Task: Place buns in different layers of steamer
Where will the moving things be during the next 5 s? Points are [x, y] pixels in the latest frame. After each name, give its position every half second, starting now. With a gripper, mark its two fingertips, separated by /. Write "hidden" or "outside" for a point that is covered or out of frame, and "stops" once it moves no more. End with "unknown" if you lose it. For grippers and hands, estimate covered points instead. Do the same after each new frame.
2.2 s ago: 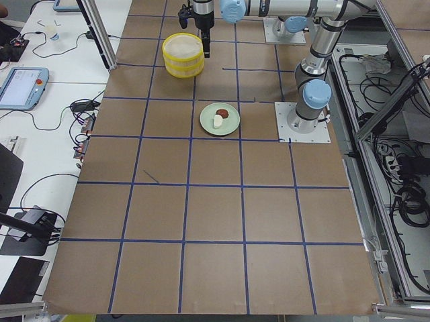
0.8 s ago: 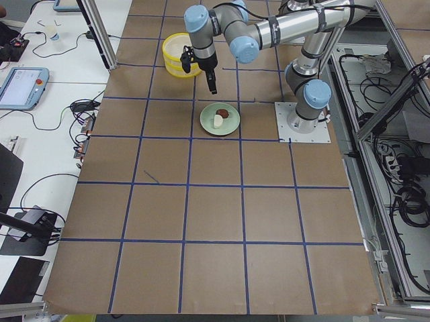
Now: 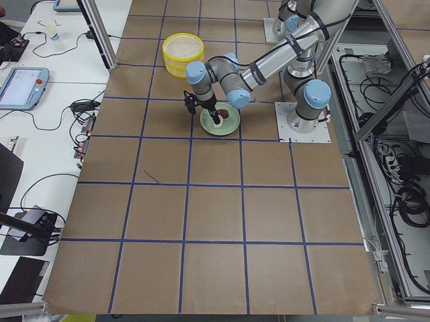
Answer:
white bun: [218, 121] [218, 121] [218, 121] [217, 121] [215, 119] [209, 111] [203, 103] [198, 91] [196, 75] [194, 57] [189, 47]
yellow steamer layer: [183, 50] [183, 50] [183, 50] [183, 50] [183, 50] [183, 50] [182, 49] [181, 41] [183, 27] [185, 12] [186, 3]
robot's left gripper: [218, 124]/[212, 111] [219, 125]/[211, 113] [219, 125]/[212, 114] [218, 121]/[214, 117] [214, 119]/[214, 118] [210, 111]/[210, 111] [202, 101]/[202, 100] [196, 83]/[196, 83] [194, 66]/[193, 66] [195, 50]/[195, 50] [188, 43]/[187, 43]
robot's right gripper: outside outside [194, 3]/outside [186, 32]/[187, 23] [184, 43]/[185, 34] [184, 42]/[184, 37] [183, 38]/[183, 37] [184, 23]/[184, 22] outside stops

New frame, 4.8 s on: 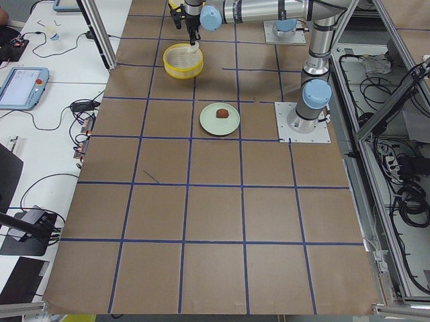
white bun: [193, 48] [185, 46] [189, 52] [193, 59] hidden hidden hidden hidden hidden hidden hidden
yellow steamer layer: [186, 4] [186, 1] [186, 2] [185, 3] [183, 18] [182, 29] [182, 38] [182, 46] [183, 50] stops
robot's left gripper: [191, 45]/[191, 45] [183, 44]/[183, 44] [179, 50]/[179, 49] [181, 56]/[179, 43] [192, 77]/[190, 63] [211, 95]/[209, 82] [219, 103]/[218, 92] [222, 115]/[219, 103] stops
robot's right gripper: outside outside outside outside [188, 7]/[188, 6] [187, 28]/[187, 27] [186, 36]/[187, 36] [187, 38]/[187, 37] [187, 39]/[187, 38] [187, 40]/[188, 39] [186, 31]/[188, 26]

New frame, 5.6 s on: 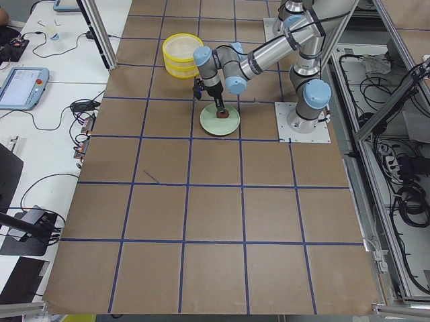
brown bun: [222, 113] [219, 113] [206, 99] [190, 73] [185, 57] [178, 52] [171, 47] stops
robot's left gripper: [224, 115]/[222, 107] [221, 112]/[221, 111] [209, 102]/[209, 102] [193, 76]/[193, 76] [189, 44]/[189, 44] [179, 38]/[179, 38] [179, 39]/[179, 30] [189, 47]/[191, 33] [197, 65]/[200, 49] [200, 67]/[202, 52] [205, 64]/[207, 52]

